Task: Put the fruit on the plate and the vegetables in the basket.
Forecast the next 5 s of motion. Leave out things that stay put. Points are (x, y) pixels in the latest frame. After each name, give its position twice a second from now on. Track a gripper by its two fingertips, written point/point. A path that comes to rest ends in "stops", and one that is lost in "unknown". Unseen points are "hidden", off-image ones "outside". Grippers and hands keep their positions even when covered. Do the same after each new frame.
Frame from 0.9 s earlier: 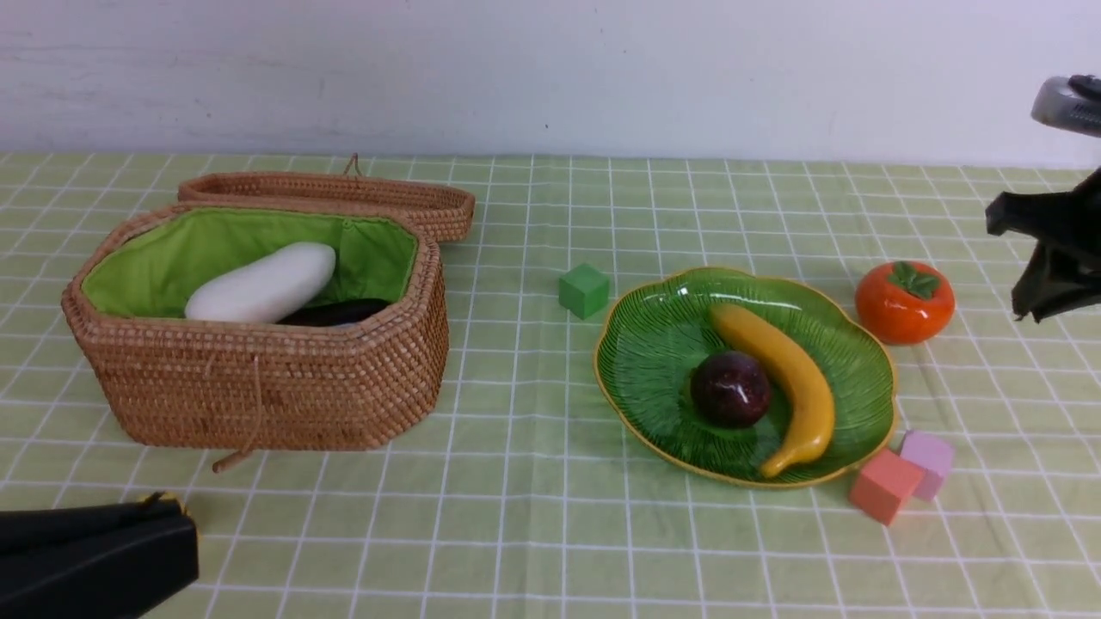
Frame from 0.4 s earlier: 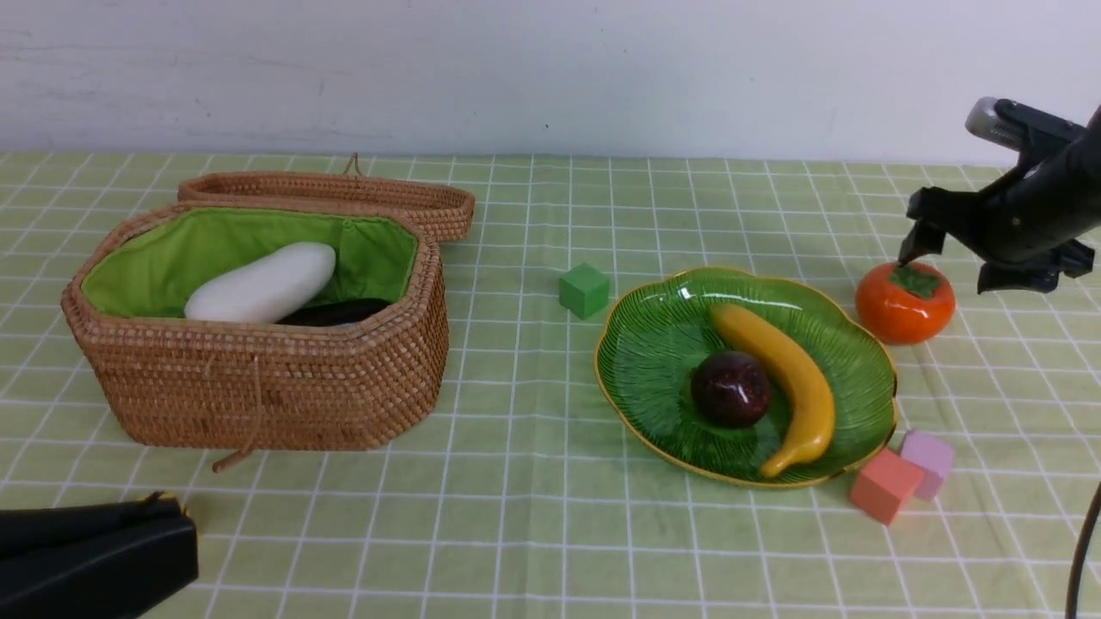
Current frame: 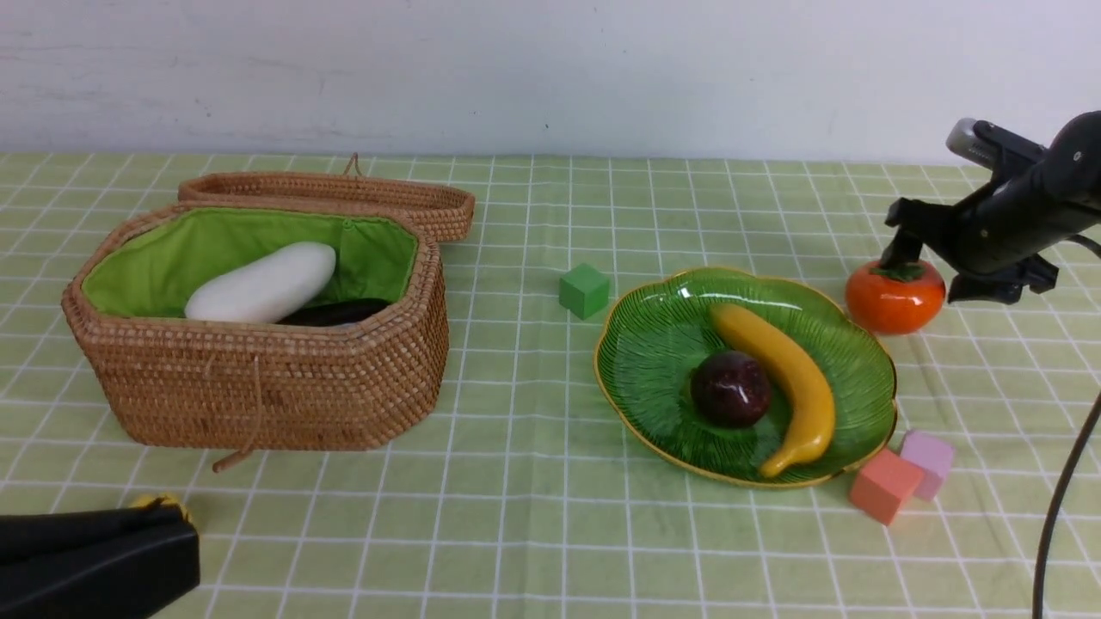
orange persimmon: (895, 296) (881, 297) (883, 297) (957, 258) (993, 236) (768, 282) (673, 318) (681, 335) (709, 340) stops
dark purple plum: (729, 390) (729, 390) (729, 390) (729, 390) (729, 390) (729, 390) (734, 392) (754, 400) stops
robot's left gripper: (180, 542)/(185, 550) (180, 541)/(185, 550) (179, 540)/(185, 549) (178, 538)/(185, 549) (173, 547)/(180, 560) (172, 601)/(179, 617) (173, 612)/outside (171, 596)/(179, 614) outside outside (91, 613)/(91, 613)
robot's right gripper: (885, 269)/(948, 295) (859, 282)/(914, 313) (866, 281)/(918, 304) (940, 243)/(1002, 257) (966, 215)/(1039, 229) (686, 263)/(746, 268) (652, 302)/(711, 306) (714, 288)/(777, 283) (1066, 215)/(1066, 215) outside outside

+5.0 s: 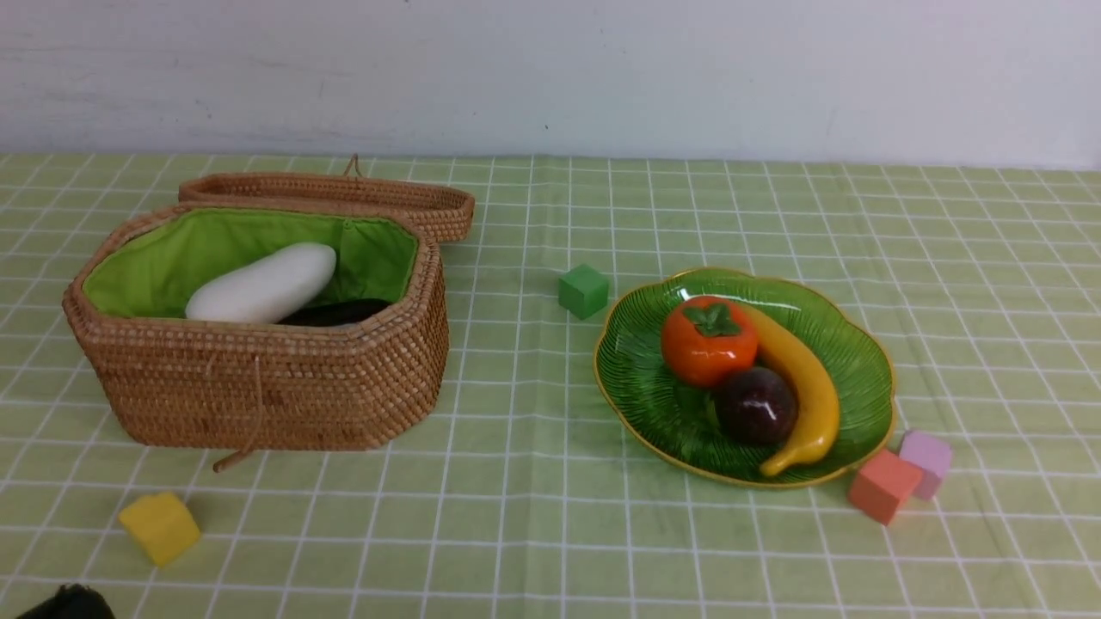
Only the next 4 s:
robot's left gripper: (91, 613)/(91, 613) outside outside outside outside outside outside outside outside

